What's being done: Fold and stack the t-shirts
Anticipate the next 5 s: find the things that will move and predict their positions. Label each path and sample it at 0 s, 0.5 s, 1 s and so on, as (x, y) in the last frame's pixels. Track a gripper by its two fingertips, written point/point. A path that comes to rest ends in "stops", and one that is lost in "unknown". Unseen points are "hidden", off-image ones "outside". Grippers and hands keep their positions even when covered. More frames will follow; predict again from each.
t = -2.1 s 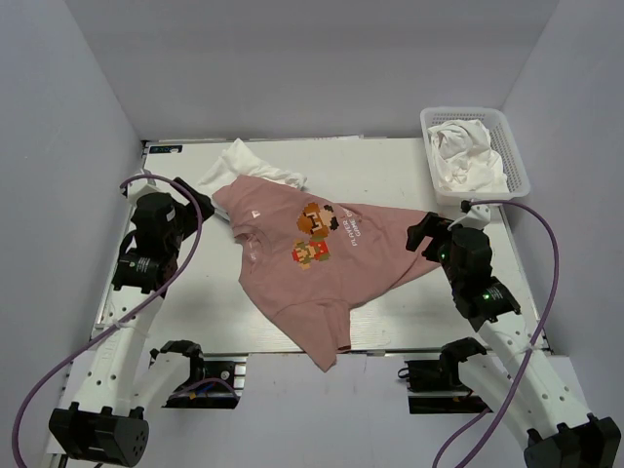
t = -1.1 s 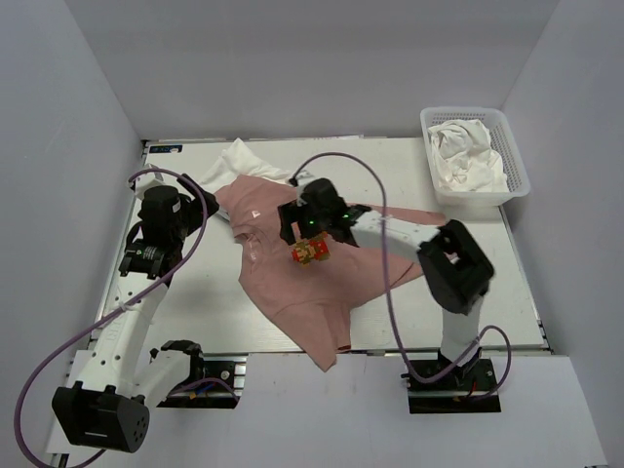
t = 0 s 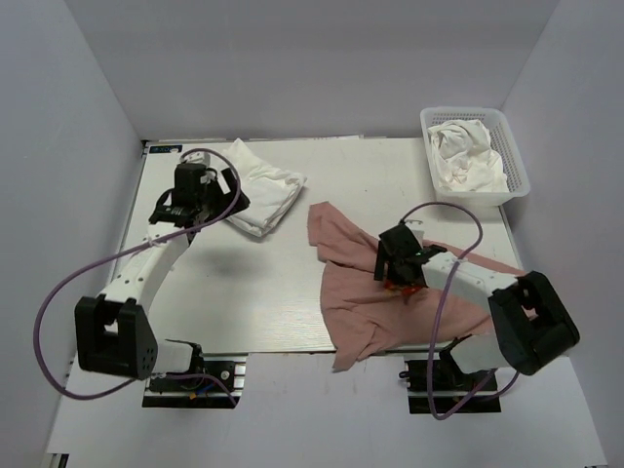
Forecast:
folded white t-shirt: (251, 188) (249, 187) (243, 182) (226, 162) (213, 152) (207, 150) (184, 152) (175, 153) stops
robot's left gripper: (221, 212)/(248, 201) (266, 196)/(293, 202) (260, 202)/(285, 215) (245, 173)/(270, 181) (232, 159)/(256, 157) (228, 149)/(247, 141) (194, 155)/(210, 143) (191, 154)/(213, 141) (216, 115)/(244, 105) (284, 239)/(307, 235) (265, 240)/(291, 235)
robot's right gripper: (382, 275)/(412, 279) (364, 259)/(392, 258) (362, 265)/(390, 263) (361, 269)/(388, 267) (362, 268)/(390, 266) (364, 272)/(392, 270) (363, 272)/(391, 270) (360, 267)/(387, 265) (360, 249)/(388, 249) (388, 275)/(417, 281) (338, 264)/(362, 264)

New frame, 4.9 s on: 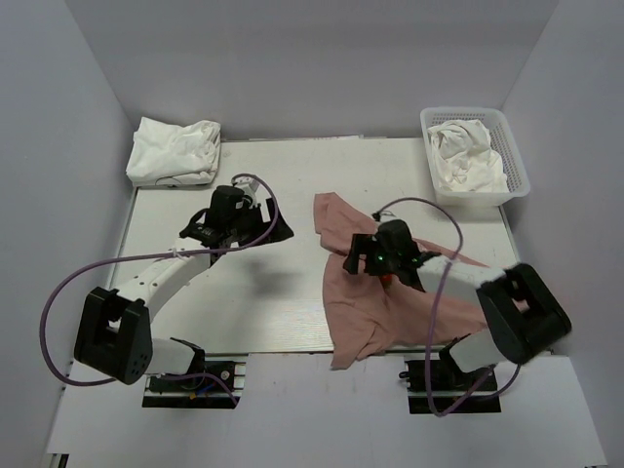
pink printed t-shirt: (402, 289) (350, 274) (349, 274) (349, 274) (351, 271) (354, 261) (347, 250) (333, 227) (319, 205) (307, 190) (309, 226)
robot's left gripper: (267, 237)/(292, 233) (248, 257)/(276, 249) (281, 322)/(307, 320) (294, 336)/(321, 342) (303, 328)/(303, 328) (274, 247)/(274, 247) (250, 229)/(250, 229) (247, 232)/(247, 232) (232, 166)/(232, 166) (101, 96)/(101, 96) (143, 112)/(143, 112)
robot's right gripper: (344, 266)/(369, 266) (294, 237)/(318, 233) (403, 258)/(431, 271) (430, 272)/(457, 291) (435, 279)/(462, 299) (437, 284)/(462, 307) (433, 298)/(452, 318) (435, 304)/(435, 304) (466, 214)/(466, 214) (550, 146)/(550, 146) (495, 167)/(495, 167)

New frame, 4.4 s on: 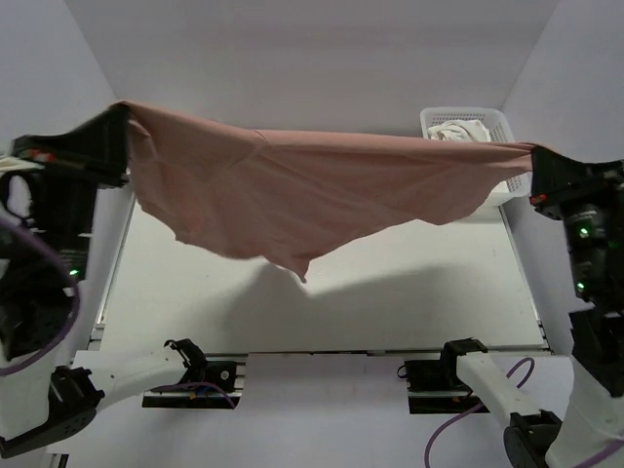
pink printed t-shirt: (307, 185) (309, 221) (310, 257) (312, 293) (312, 297) (312, 296) (312, 290) (312, 289) (312, 289) (311, 282) (309, 246)
robot's left gripper: (125, 99)/(125, 99) (101, 102)/(101, 102) (235, 205)/(235, 205) (219, 194)/(247, 183) (215, 238)/(242, 226) (226, 233)/(246, 221) (210, 226)/(231, 212) (203, 207)/(217, 196) (211, 211)/(220, 204) (221, 204)/(221, 204) (187, 123)/(187, 123)
robot's right gripper: (539, 145)/(539, 145) (514, 166)/(514, 166) (408, 245)/(417, 250) (400, 224)/(427, 233) (388, 228)/(412, 237) (381, 209)/(397, 218) (390, 206)/(390, 206) (393, 205)/(393, 205) (393, 205)/(393, 205) (396, 205)/(396, 205) (424, 158)/(424, 158)

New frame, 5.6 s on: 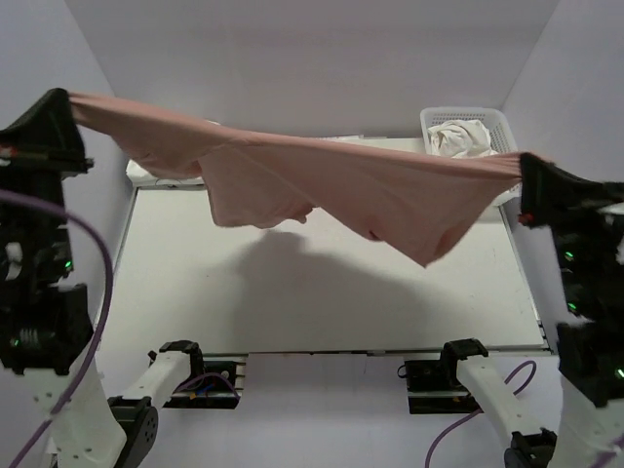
pink printed t-shirt: (310, 175) (309, 252) (324, 279) (322, 270) (320, 268) (305, 259) (287, 256) (287, 256) (286, 256) (285, 255) (284, 251)
robot's left gripper: (53, 83)/(53, 83) (70, 69)/(70, 69) (196, 188)/(221, 176) (210, 186)/(234, 174) (236, 237)/(257, 224) (203, 232)/(226, 216) (196, 228)/(220, 212) (221, 247)/(244, 233) (222, 246)/(245, 233) (221, 245)/(244, 232) (218, 244)/(240, 230)
robot's right gripper: (527, 149)/(527, 149) (504, 138)/(504, 138) (397, 204)/(424, 213) (407, 230)/(434, 243) (409, 261)/(435, 276) (405, 256)/(432, 269) (386, 249)/(411, 254) (375, 270)/(398, 273) (375, 279)/(388, 282) (386, 266)/(386, 266) (397, 238)/(409, 243)

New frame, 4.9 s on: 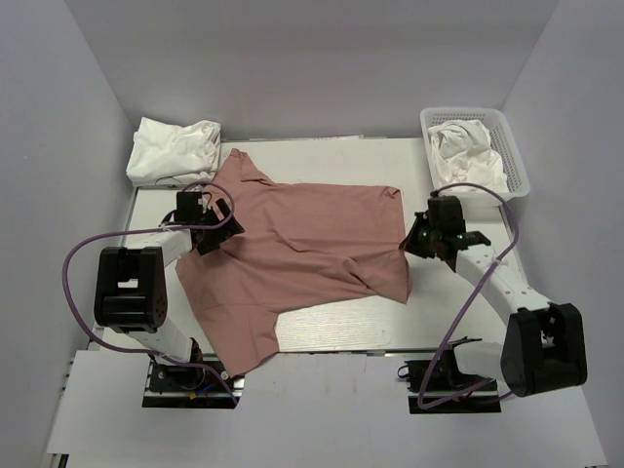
robot's left gripper: (218, 244)/(241, 230) (217, 244)/(239, 230) (217, 244)/(239, 230) (215, 245)/(238, 230) (213, 243)/(238, 229) (296, 261)/(320, 261) (304, 267)/(330, 269) (292, 276)/(320, 279) (280, 288)/(309, 291) stops
robot's right gripper: (401, 246)/(402, 246) (391, 262)/(412, 268) (393, 281)/(393, 282) (401, 288)/(401, 288) (394, 284)/(394, 284) (398, 258)/(398, 258) (393, 255)/(393, 255) (403, 250)/(417, 256) (392, 281)/(405, 284) (376, 262)/(389, 265) (374, 264)/(374, 264)

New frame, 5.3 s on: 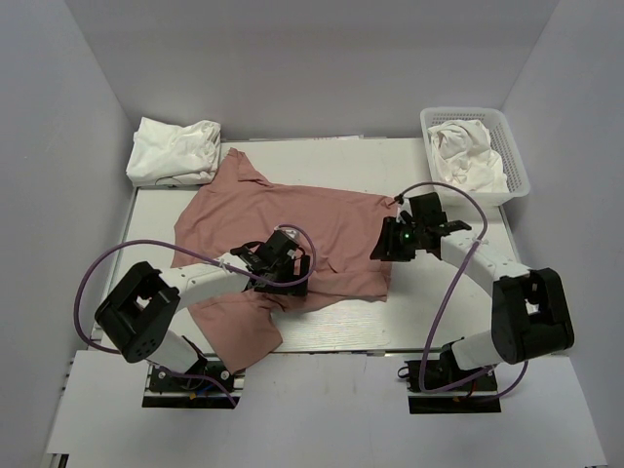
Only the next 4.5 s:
robot's left gripper: (276, 291)/(305, 294) (276, 291)/(305, 294) (273, 292)/(302, 294) (266, 292)/(296, 294) (264, 292)/(295, 295) (264, 292)/(295, 295) (264, 292)/(294, 295) (264, 288)/(295, 292) (271, 225)/(302, 224) (283, 212)/(310, 213)
robot's right gripper: (371, 256)/(381, 258) (371, 279)/(372, 279) (371, 245)/(371, 245) (371, 224)/(383, 226) (366, 253)/(393, 247) (362, 254)/(390, 247) (346, 225)/(373, 223) (356, 225)/(384, 222) (351, 250)/(372, 244) (350, 248)/(364, 244)

